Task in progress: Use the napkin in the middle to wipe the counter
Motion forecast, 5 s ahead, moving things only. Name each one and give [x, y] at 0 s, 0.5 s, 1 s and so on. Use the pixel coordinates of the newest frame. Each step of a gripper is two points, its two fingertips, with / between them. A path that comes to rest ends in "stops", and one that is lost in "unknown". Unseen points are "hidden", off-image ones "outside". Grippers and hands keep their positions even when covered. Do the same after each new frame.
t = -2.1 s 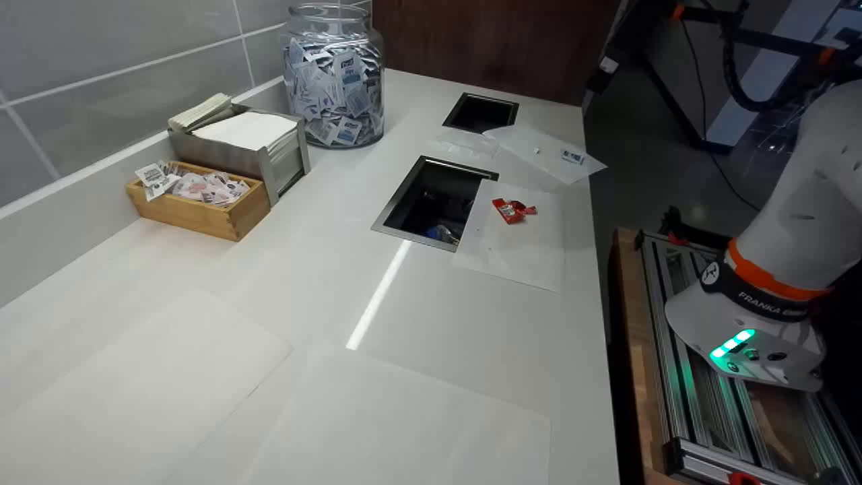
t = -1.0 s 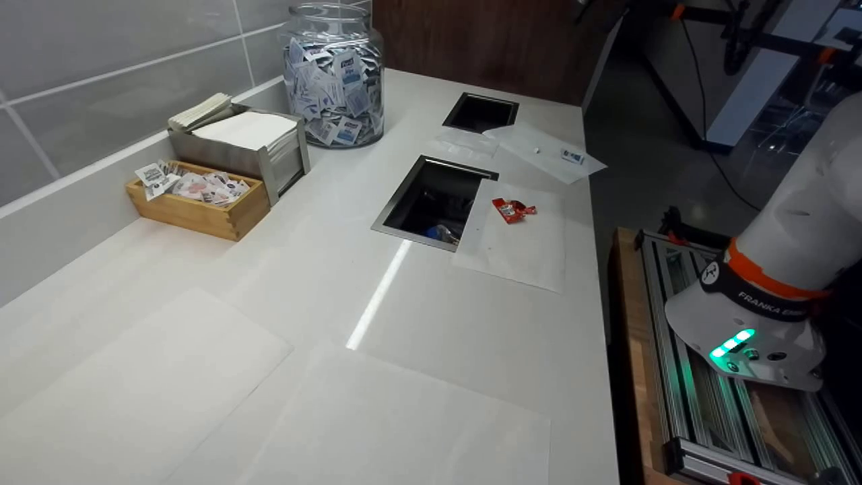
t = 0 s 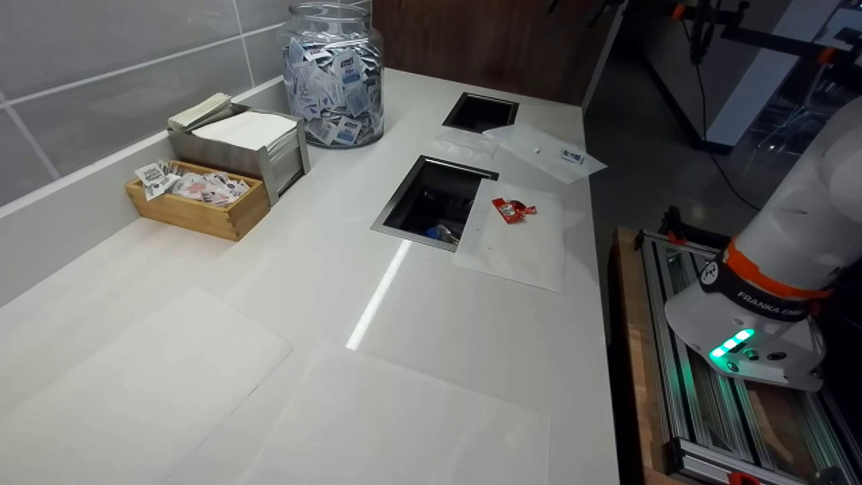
gripper: [585, 24]/[548, 12] [557, 46]/[518, 39] [524, 78]/[487, 75] [501, 106]/[466, 106] [494, 114]/[460, 115] [483, 129]/[451, 130] [469, 144]/[454, 145] [460, 144]/[459, 144] [442, 143]/[441, 143] [439, 147]/[439, 147] [464, 143]/[464, 143]

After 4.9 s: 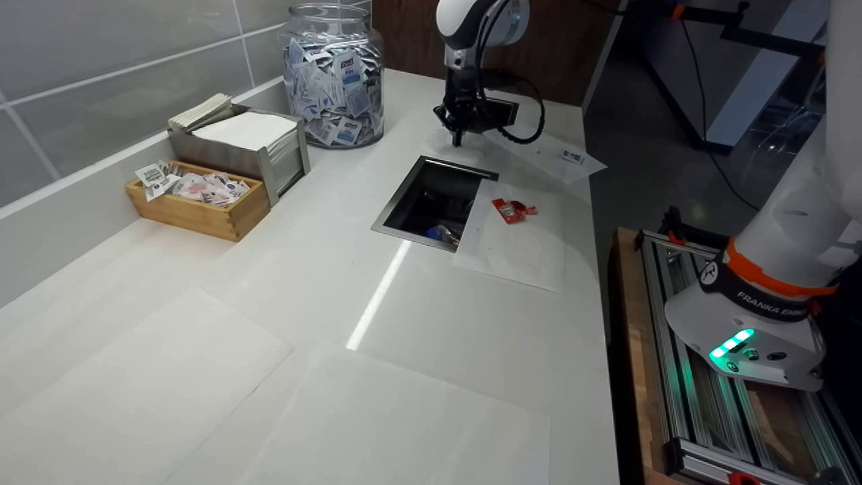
small white napkin: [458, 145] [470, 141] [449, 139] [426, 139] [409, 150] [403, 160] [408, 155] [434, 139] [450, 142] [468, 148] [476, 150]
gripper: [457, 145]/[457, 145] [470, 140]/[470, 140] [449, 138]/[449, 138] [424, 137]/[424, 137] [408, 149]/[407, 149] [402, 159]/[402, 159] [405, 155]/[405, 155] [437, 132]/[437, 132] [449, 141]/[449, 141] [471, 147]/[471, 147] [481, 152]/[481, 152]

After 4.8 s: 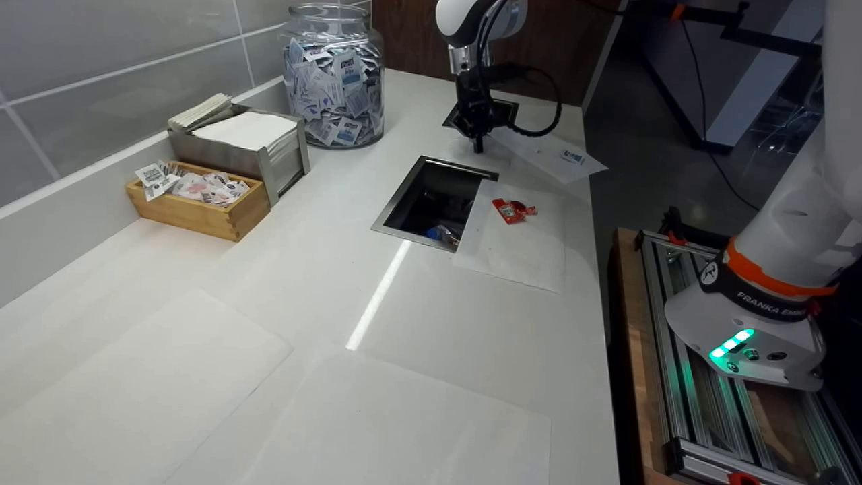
small white napkin: [478, 152] [472, 146] [465, 140] [446, 134] [442, 123] [441, 122] [434, 132] [441, 140] [439, 145] [425, 152] [409, 162]
gripper: [480, 152]/[480, 152] [479, 151]/[479, 151] [464, 138]/[464, 138] [446, 133]/[446, 133] [441, 119]/[441, 119] [445, 119]/[445, 119] [428, 130]/[428, 130] [445, 139]/[445, 139] [441, 144]/[441, 144] [425, 151]/[425, 151] [410, 159]/[410, 159]

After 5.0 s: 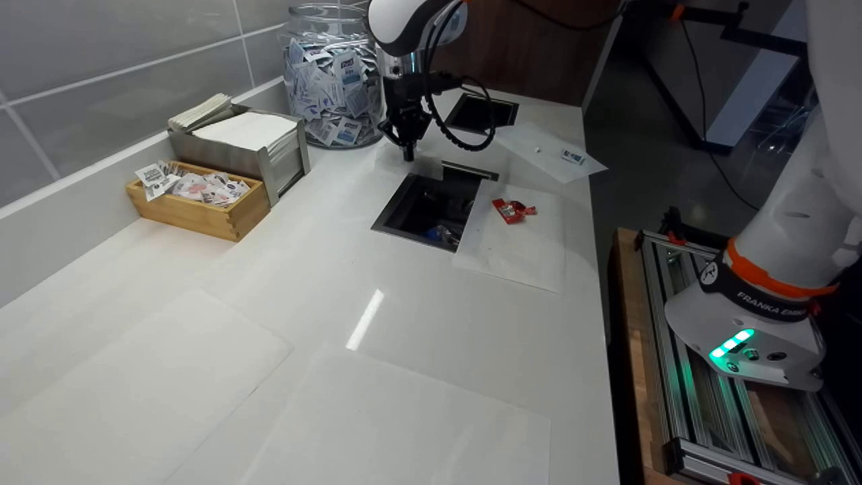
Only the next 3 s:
small white napkin: [409, 162] [405, 163] [431, 148] [439, 144] stops
gripper: [410, 159]/[410, 159] [401, 162]/[401, 162] [431, 145]/[431, 145] [441, 143]/[441, 143] [444, 143]/[440, 144] [455, 112]/[432, 115] [480, 76]/[447, 74]

